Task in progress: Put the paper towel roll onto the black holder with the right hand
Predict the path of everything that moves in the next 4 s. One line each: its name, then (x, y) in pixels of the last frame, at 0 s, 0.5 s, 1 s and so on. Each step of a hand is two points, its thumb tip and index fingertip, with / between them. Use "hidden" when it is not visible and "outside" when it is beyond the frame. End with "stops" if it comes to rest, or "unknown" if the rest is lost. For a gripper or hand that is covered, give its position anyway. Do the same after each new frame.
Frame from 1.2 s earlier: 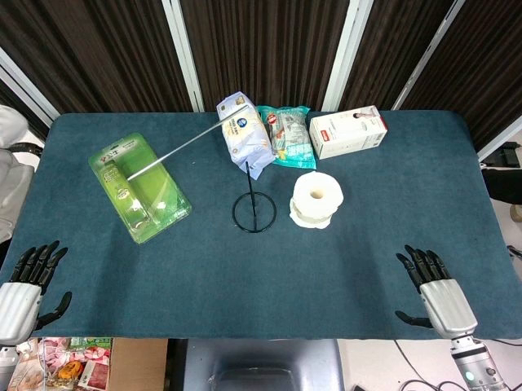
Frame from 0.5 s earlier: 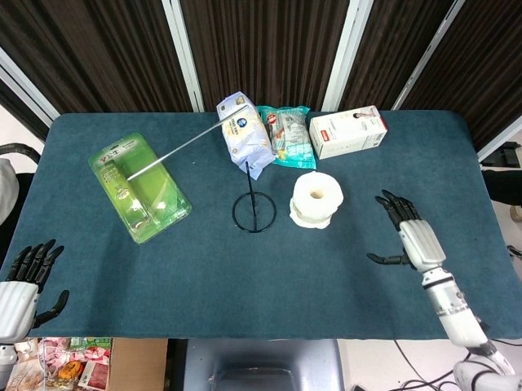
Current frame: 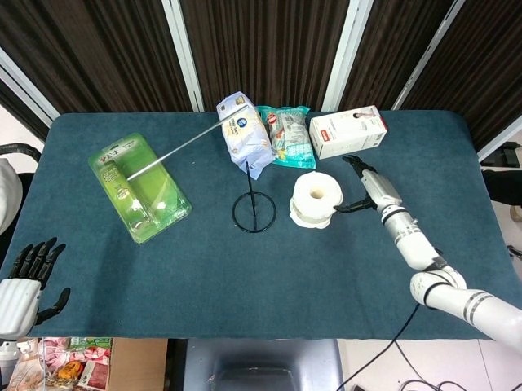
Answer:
white paper towel roll: (316, 200) (316, 200) (316, 200) (314, 201) (304, 164) (279, 144) (254, 154) (252, 161) (252, 195)
right robot hand: (334, 208)/(343, 158) (329, 213)/(336, 165) (319, 217)/(325, 170) (312, 213)/(318, 174) (307, 186)/(318, 135) (284, 171)/(297, 109) (254, 178)/(264, 120) (251, 183)/(260, 128) (256, 186)/(269, 122)

